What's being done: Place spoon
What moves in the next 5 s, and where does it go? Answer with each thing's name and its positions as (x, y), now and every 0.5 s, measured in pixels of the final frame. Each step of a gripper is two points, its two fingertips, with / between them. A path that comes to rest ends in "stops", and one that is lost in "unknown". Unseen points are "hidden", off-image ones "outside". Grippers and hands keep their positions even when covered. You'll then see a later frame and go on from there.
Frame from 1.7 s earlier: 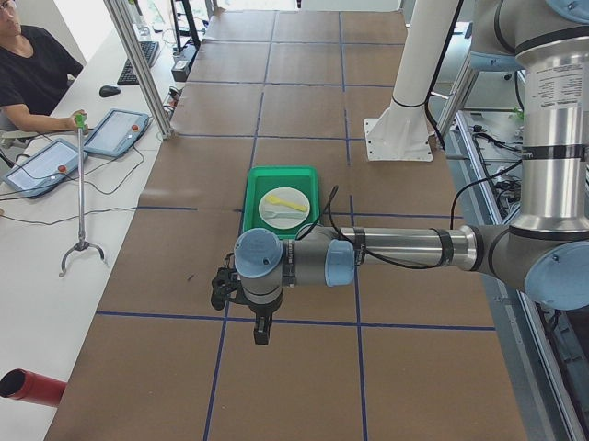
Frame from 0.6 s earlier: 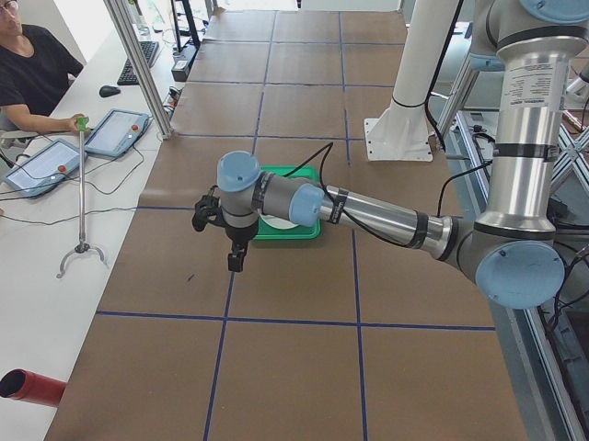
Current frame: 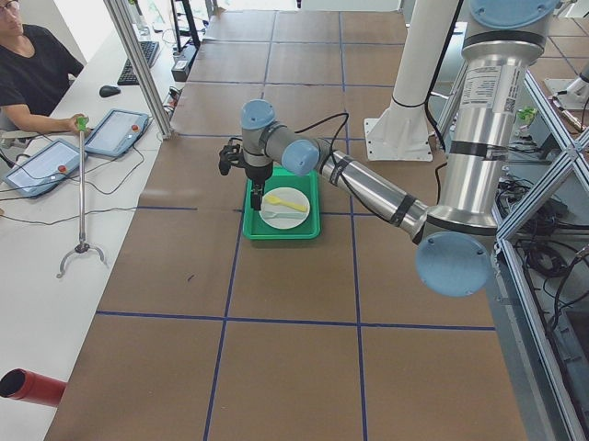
yellow plastic spoon: (285, 203) (285, 203) (285, 203) (285, 203) (285, 203) (285, 203) (284, 198) (281, 190) (277, 181) (279, 177) (284, 177)
robot's left gripper: (259, 208)/(263, 185) (273, 202)/(275, 182) (282, 208)/(284, 191) (281, 208)/(283, 195) (281, 209)/(283, 197) (281, 210)/(282, 199) (282, 206)/(282, 202) (281, 201)/(282, 198) (276, 187)/(276, 184) (272, 174)/(272, 172) (278, 176)/(278, 174)

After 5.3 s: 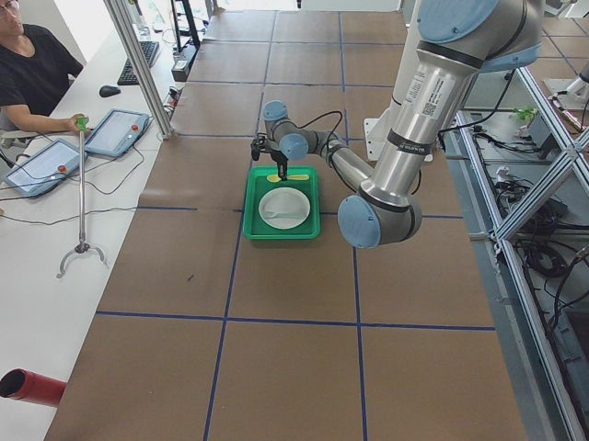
robot's left gripper: (285, 181)/(285, 178) (286, 185)/(287, 178) (277, 185)/(278, 174) (258, 186)/(259, 168) (235, 202)/(239, 183) (227, 247)/(235, 224) (239, 290)/(248, 261) (254, 312)/(258, 279) (258, 312)/(259, 279) (262, 320)/(268, 287) (268, 328)/(274, 294)

